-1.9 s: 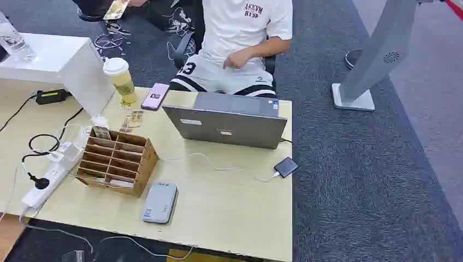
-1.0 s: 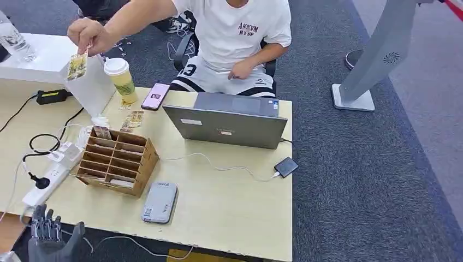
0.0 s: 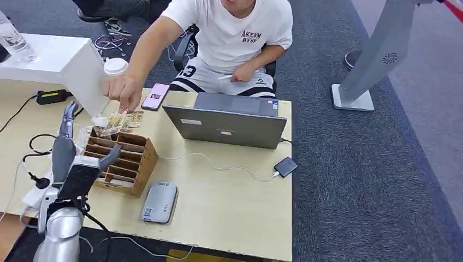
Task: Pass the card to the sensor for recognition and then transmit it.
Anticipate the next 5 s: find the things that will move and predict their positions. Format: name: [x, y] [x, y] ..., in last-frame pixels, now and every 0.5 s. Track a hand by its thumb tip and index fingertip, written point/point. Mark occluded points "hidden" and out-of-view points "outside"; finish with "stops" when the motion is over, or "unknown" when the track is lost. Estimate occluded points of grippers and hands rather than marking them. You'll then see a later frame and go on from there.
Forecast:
yellow picture card: [113, 124] [114, 100] [119, 94] [118, 91] [113, 102] [93, 122] [92, 119] [93, 113] [96, 107] [100, 109] [130, 137]
white straw: [233, 75] [233, 75] [233, 75] [233, 75] [233, 75] [233, 75] [233, 75] [233, 75] [233, 75] [219, 69] [145, 34]
robot hand: [119, 146]/[75, 103] [113, 120]/[93, 85] [122, 109]/[123, 100] [126, 114]/[116, 91] [109, 128]/[67, 83] [100, 127]/[59, 79] [103, 123]/[71, 72] [103, 115]/[88, 81] [95, 106]/[98, 100] [101, 106]/[103, 101] [136, 140]/[139, 135]
human hand on the left: [122, 111]/[119, 107] [125, 91]/[121, 88] [126, 86]/[121, 83] [127, 83]/[122, 79] [127, 93]/[122, 89] [109, 114]/[103, 109] [111, 112]/[106, 108] [112, 110]/[107, 106] [124, 101]/[116, 98] [213, 64]/[211, 71] [142, 25]/[145, 38]
human hand on the right: [234, 76]/[231, 82] [234, 76]/[231, 82] [234, 76]/[231, 82] [235, 76]/[232, 82] [235, 76]/[232, 82] [235, 76]/[232, 82] [235, 76]/[232, 82] [235, 76]/[232, 82] [235, 76]/[232, 82] [226, 68]/[225, 75] [187, 57]/[188, 64]

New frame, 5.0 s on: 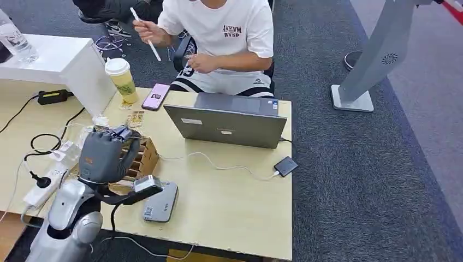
yellow picture card: [130, 137] [148, 162] [154, 180] [154, 187] [154, 190] [153, 164] hidden hidden hidden [177, 97] [185, 102]
white straw: [145, 34] [114, 32] [108, 47] [113, 61] [116, 67] [119, 71] hidden hidden hidden [119, 70] [119, 70]
robot hand: [136, 140]/[139, 135] [154, 164]/[157, 158] [161, 180]/[164, 174] [162, 187]/[164, 180] [162, 190]/[164, 184] [158, 164]/[161, 157] [135, 101]/[137, 95] [123, 63]/[125, 55] [131, 73]/[127, 42] [145, 125]/[134, 90] [153, 185]/[142, 155]
human hand on the left: [142, 25]/[145, 38] [109, 23]/[114, 38] [101, 34]/[107, 48] [108, 47]/[111, 59] [115, 54]/[112, 65] [135, 31]/[128, 36] [116, 78]/[127, 91] [120, 62]/[124, 81] [150, 76]/[148, 85] [170, 81]/[165, 84] [145, 76]/[133, 80]
human hand on the right: [187, 57]/[188, 64] [140, 60]/[131, 70] [121, 61]/[109, 72] [135, 56]/[126, 65] [158, 49]/[153, 55] [214, 71]/[211, 77] [220, 71]/[218, 77] [222, 70]/[220, 75] stops

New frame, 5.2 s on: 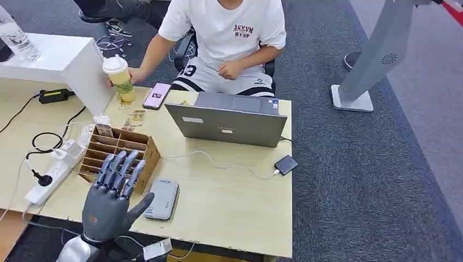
yellow drink cup with white lid: [120, 79] [164, 37] [174, 35] [183, 33] [165, 46] [128, 68] [114, 77] stops
white straw: [119, 69] hidden hidden [192, 17] [167, 31] [125, 55] [108, 64] stops
robot hand: [152, 195]/[143, 162] [140, 190]/[141, 148] [132, 189]/[133, 147] [123, 189]/[124, 147] [119, 190]/[120, 148] [117, 193]/[119, 152] [117, 191]/[119, 149] [119, 189]/[120, 152] [118, 188]/[120, 163] [116, 185]/[119, 175] [119, 183]/[123, 176]
human hand on the left: [127, 75]/[109, 80] [171, 33]/[154, 32] [176, 31]/[167, 34] [180, 29]/[181, 37] [164, 40]/[166, 50] [134, 61]/[132, 69] [142, 68]/[137, 74] [161, 78]/[155, 80] [166, 72]/[161, 74] [169, 52]/[163, 55] [148, 78]/[150, 85]
human hand on the right: [221, 67]/[218, 73] [220, 72]/[218, 77] [220, 71]/[218, 77] [221, 71]/[218, 77] [222, 71]/[219, 77] [223, 71]/[221, 77] [224, 71]/[222, 77] [226, 74]/[224, 81] [227, 77]/[225, 84] stops

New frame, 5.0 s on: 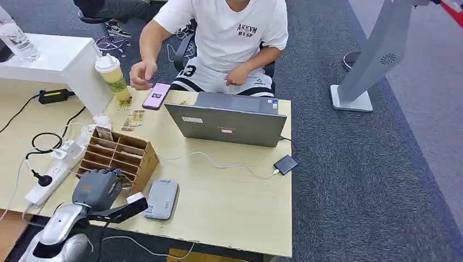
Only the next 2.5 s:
yellow picture card: [118, 181] [122, 172] [115, 119] [112, 63] [116, 96] [102, 150]
robot hand: [119, 183]/[123, 176] [114, 177]/[119, 167] [109, 125]/[110, 114] [111, 68]/[104, 49] [107, 93]/[78, 58] [65, 137]/[0, 150]
human hand on the left: [148, 78]/[150, 85] [135, 90]/[139, 99] [123, 74]/[128, 87] [112, 59]/[111, 70] [114, 93]/[106, 98] [97, 142]/[94, 146]
human hand on the right: [228, 77]/[226, 85] [229, 80]/[228, 87] [230, 80]/[229, 88] [232, 81]/[231, 89] [239, 86]/[239, 93] outside

